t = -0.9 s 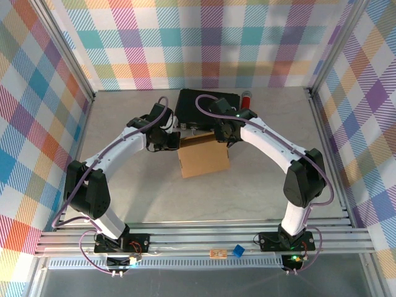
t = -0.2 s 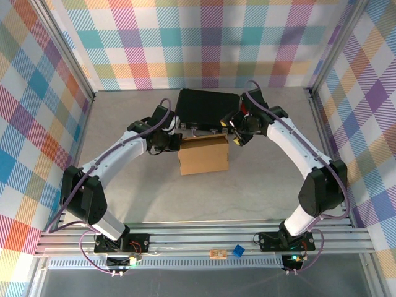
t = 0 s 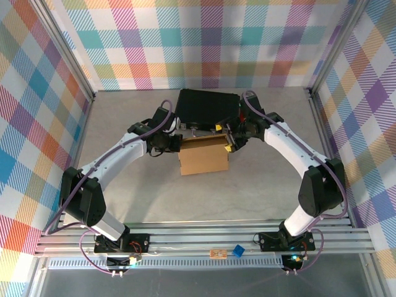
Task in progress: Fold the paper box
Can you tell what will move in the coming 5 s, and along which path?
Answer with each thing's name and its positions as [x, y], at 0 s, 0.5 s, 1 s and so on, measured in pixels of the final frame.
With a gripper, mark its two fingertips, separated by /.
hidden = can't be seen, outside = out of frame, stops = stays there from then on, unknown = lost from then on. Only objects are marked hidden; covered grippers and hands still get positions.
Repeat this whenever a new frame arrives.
brown cardboard box: [204, 155] [205, 157] [204, 157] [204, 159] [204, 161] [204, 161] [206, 160] [207, 160] [210, 161] [215, 162] [218, 163]
robot's left gripper: [178, 146]/[178, 146] [179, 148]/[179, 148] [178, 148]/[178, 148] [175, 152]/[179, 153] [166, 155]/[180, 151] [175, 163]/[180, 148] [181, 163]/[182, 153] [182, 162]/[182, 159] [184, 161]/[184, 160] [185, 175]/[186, 174] [175, 176]/[183, 167]
robot's right gripper: [219, 130]/[226, 145] [221, 134]/[226, 150] [222, 139]/[226, 151] [223, 143]/[225, 150] [224, 145]/[226, 151] [224, 145]/[226, 151] [224, 146]/[226, 151] [225, 146]/[227, 152] [231, 150]/[235, 158] [238, 172]/[243, 178] [243, 166]/[255, 176]

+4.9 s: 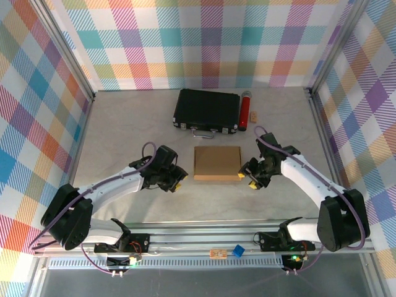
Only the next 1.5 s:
robot's left gripper: [179, 184]/[185, 177] [126, 150]/[145, 134] [115, 171]/[137, 168] [123, 154]/[143, 151]
robot's right gripper: [241, 176]/[249, 184] [269, 143]/[292, 153] [260, 158]/[282, 158] [261, 147]/[281, 146]

